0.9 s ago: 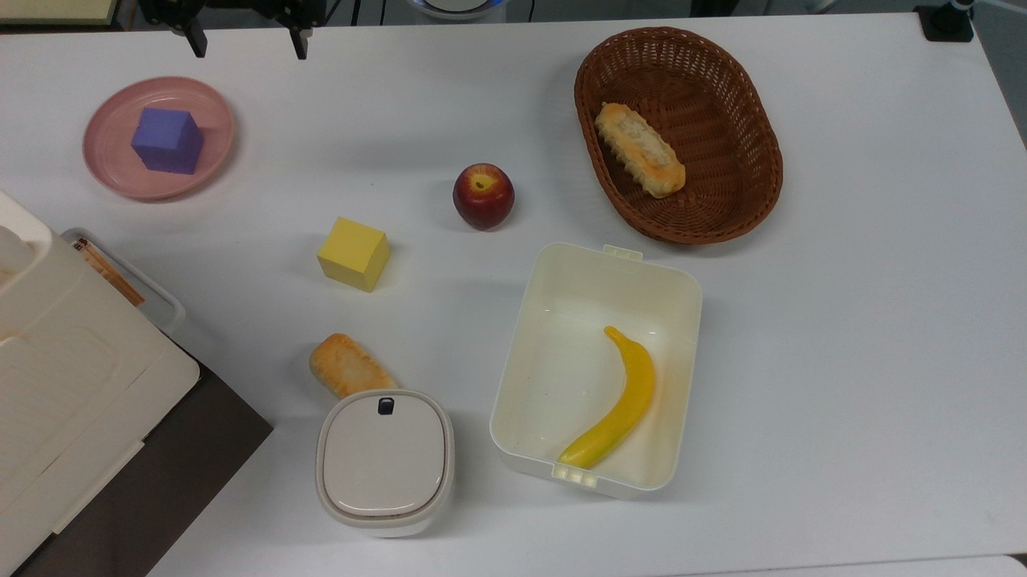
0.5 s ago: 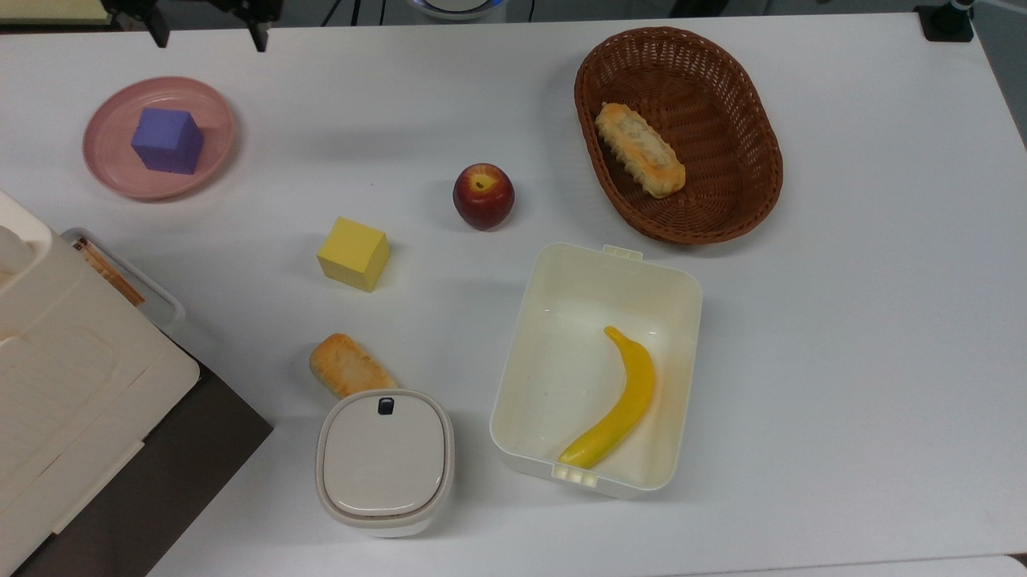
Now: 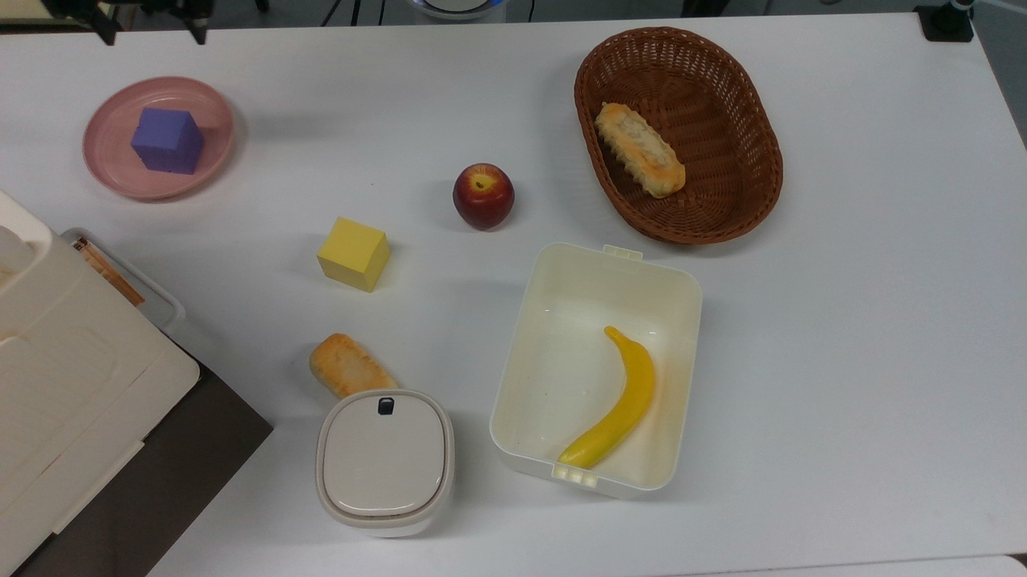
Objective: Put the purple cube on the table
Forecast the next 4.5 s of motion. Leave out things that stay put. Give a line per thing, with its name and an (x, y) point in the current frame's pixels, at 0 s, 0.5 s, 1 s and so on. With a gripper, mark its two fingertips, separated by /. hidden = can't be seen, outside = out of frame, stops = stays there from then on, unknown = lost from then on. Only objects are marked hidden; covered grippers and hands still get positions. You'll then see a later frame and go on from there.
purple cube: (167, 141) (167, 141) (167, 141) (167, 141) (161, 140) (173, 146) (216, 165) (260, 200) (282, 228) (282, 228)
gripper: (113, 38)/(196, 37) (96, 60)/(171, 58) (119, 102)/(187, 100) (120, 127)/(187, 125) (131, 126)/(174, 125) (133, 126)/(168, 125) (158, 128)/(194, 127) (249, 166)/(297, 166) (242, 153)/(323, 153) (238, 108)/(327, 109)

